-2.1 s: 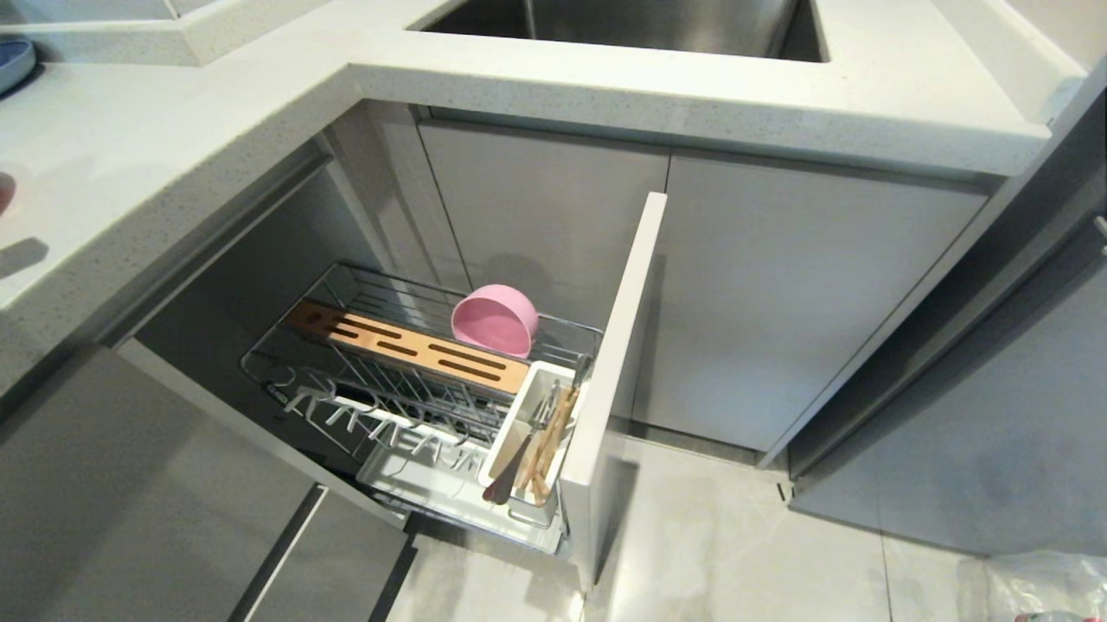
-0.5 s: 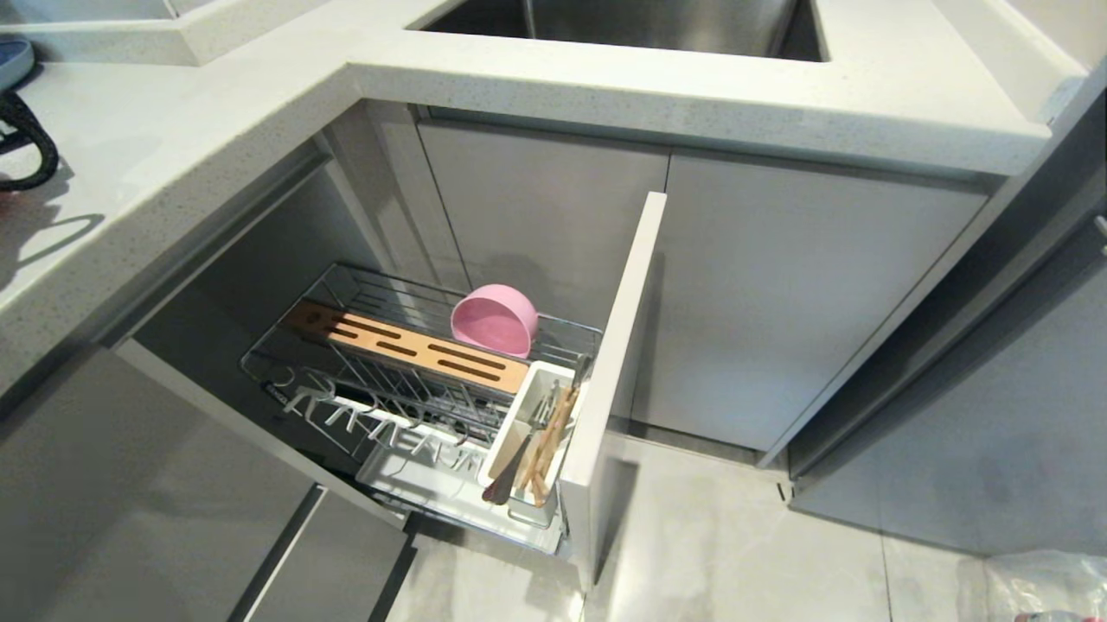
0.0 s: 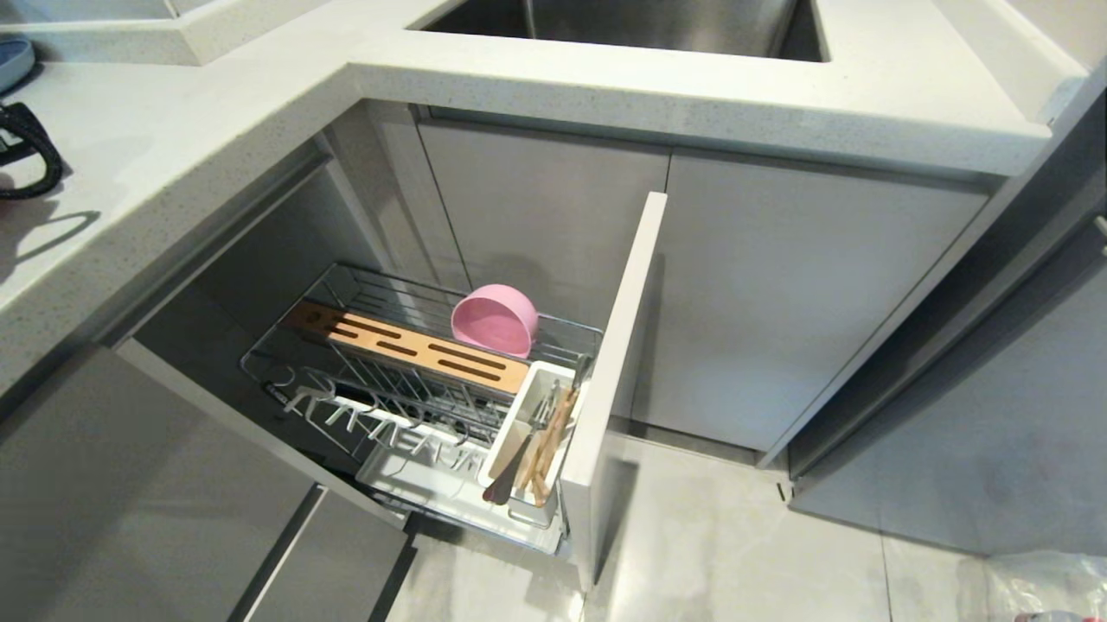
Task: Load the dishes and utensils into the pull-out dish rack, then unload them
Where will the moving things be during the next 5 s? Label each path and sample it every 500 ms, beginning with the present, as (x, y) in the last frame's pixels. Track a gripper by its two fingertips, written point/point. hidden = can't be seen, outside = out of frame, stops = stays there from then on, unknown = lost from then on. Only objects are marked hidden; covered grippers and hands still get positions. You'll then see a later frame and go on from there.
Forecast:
pink plate: (0, 187) hidden hidden hidden hidden hidden (31, 55) (226, 88) (346, 176) (452, 264) (432, 278)
robot's left gripper: outside/(41, 142) outside/(11, 156) outside outside outside outside outside outside (361, 33)/(363, 26) (422, 147)/(424, 141) (406, 191)/(408, 186)

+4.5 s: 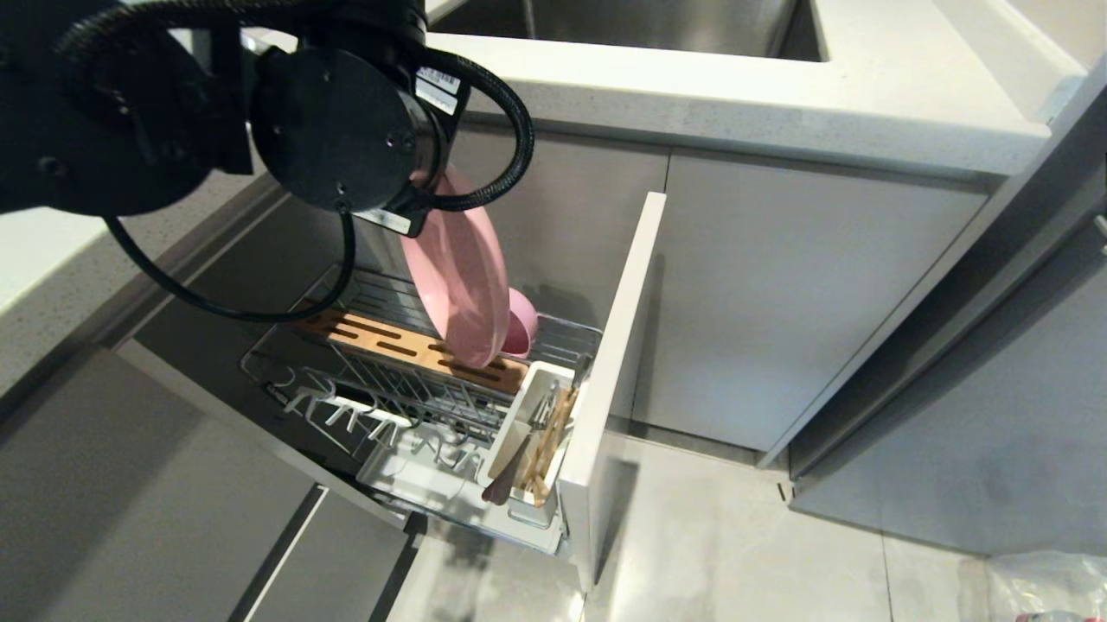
pink plate: (453, 263) (434, 277) (416, 292) (410, 306) (402, 331) (408, 337) (411, 344) (409, 357) (406, 368) stops
robot's left gripper: (420, 142)/(422, 136) (411, 191)/(413, 186) (373, 186)/(374, 181) (352, 203)/(353, 198) (343, 238)/(344, 233) (338, 245)/(338, 240) (336, 263)/(337, 258) (342, 284)/(343, 279) (348, 307)/(349, 303) (349, 318)/(351, 314) (350, 320)/(352, 316)

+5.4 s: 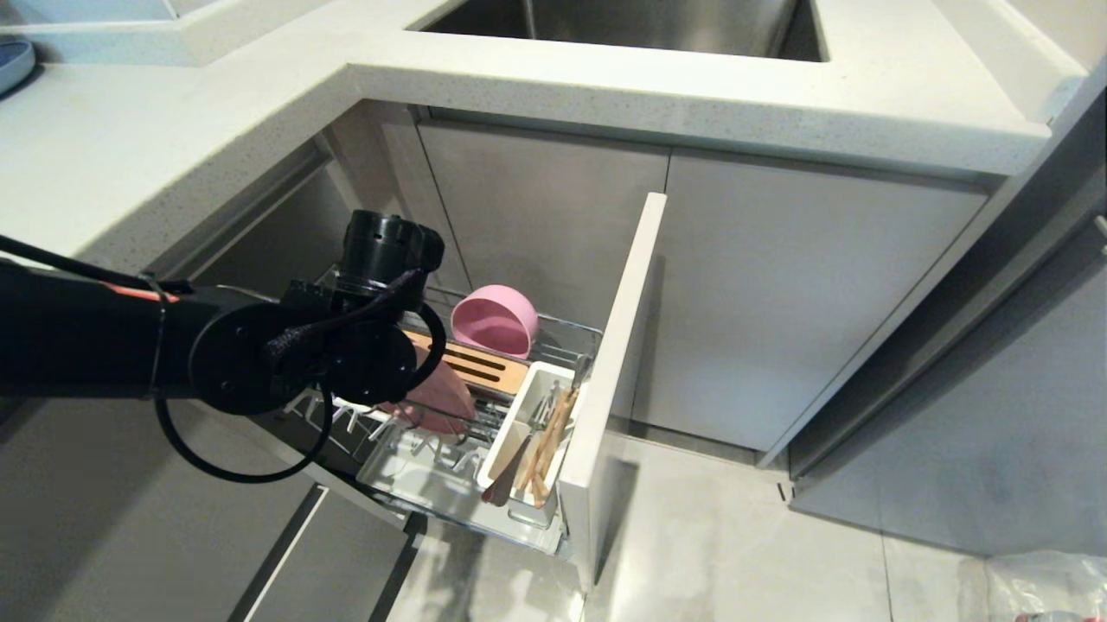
robot's left gripper: (347, 320)/(349, 316) (345, 319)/(346, 315) (334, 342)/(351, 291) (315, 355)/(346, 275) (311, 297)/(333, 239) (307, 30)/(308, 28) outside outside outside outside outside

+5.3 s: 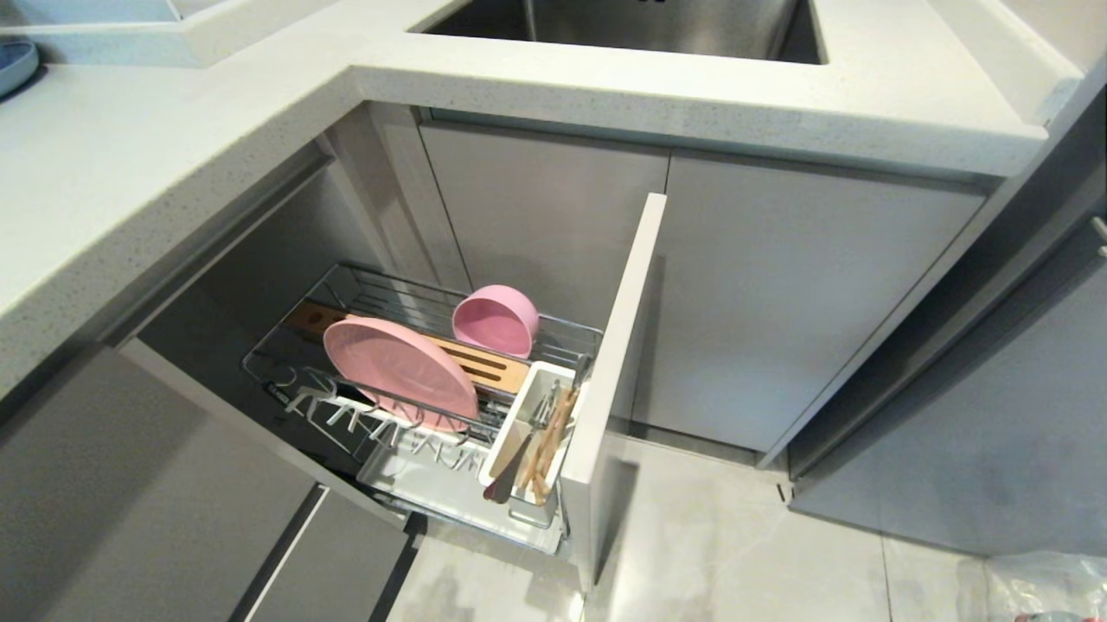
robot's left gripper: outside outside outside outside outside outside (248, 77)/(249, 74) (357, 214)/(359, 212) (369, 269)/(378, 256) (335, 332)/(381, 273) (312, 340)/(361, 258)

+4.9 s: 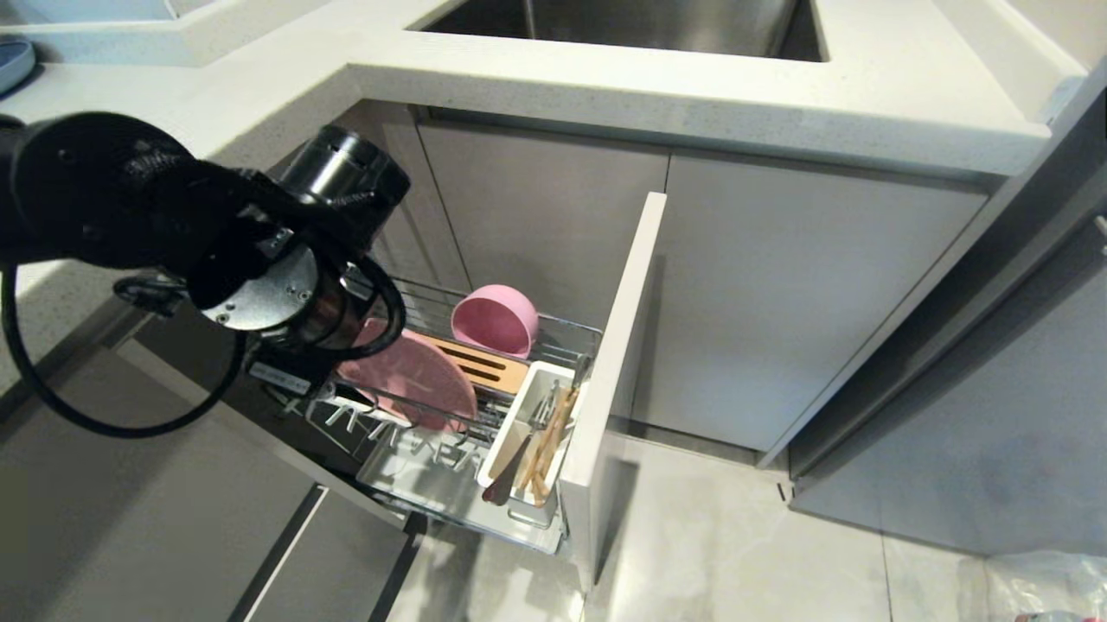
pink plate: (401, 373) (401, 373) (401, 373) (398, 377) (390, 385) (385, 377) (372, 352) (360, 273) (348, 194) (106, 40) hidden
robot's left gripper: (313, 373)/(363, 297) (320, 337)/(373, 250) (333, 371)/(387, 288) (357, 357)/(384, 316) (367, 343)/(373, 334) (349, 329)/(355, 319) (328, 304)/(336, 293) (313, 251)/(318, 244) (314, 62)/(321, 53) outside outside

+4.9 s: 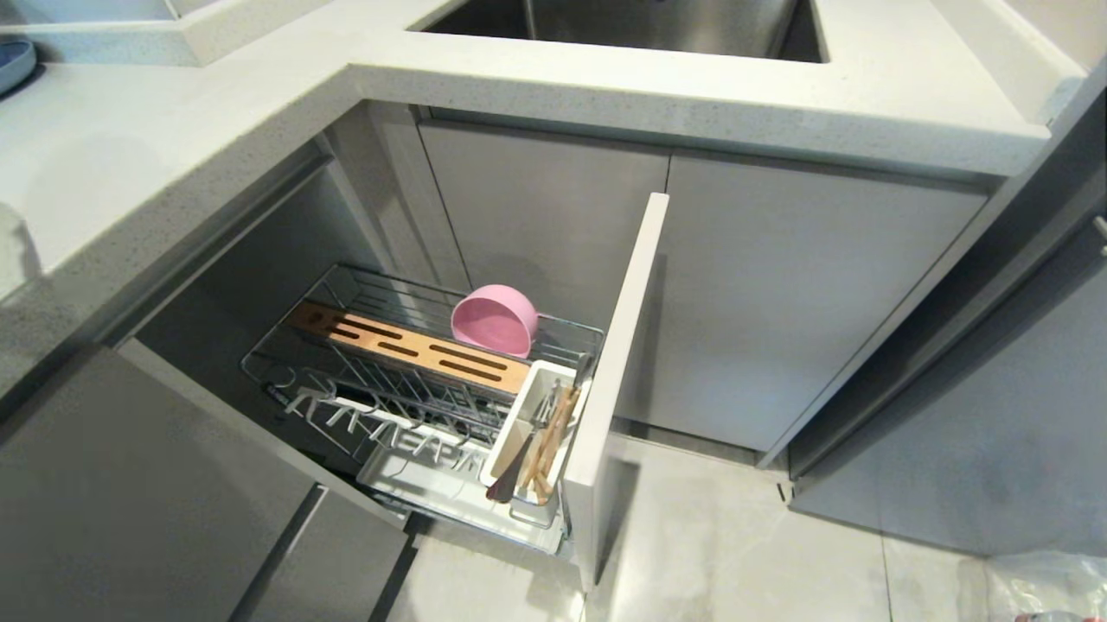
pink plate: hidden hidden (0, 117) (0, 153) (3, 183) (3, 194) (4, 193) (6, 181) stops
robot's left gripper: outside outside outside outside/(6, 90) outside/(3, 118) (15, 151)/(25, 153) outside/(45, 158) outside/(50, 104) outside outside (160, 21)/(161, 19)

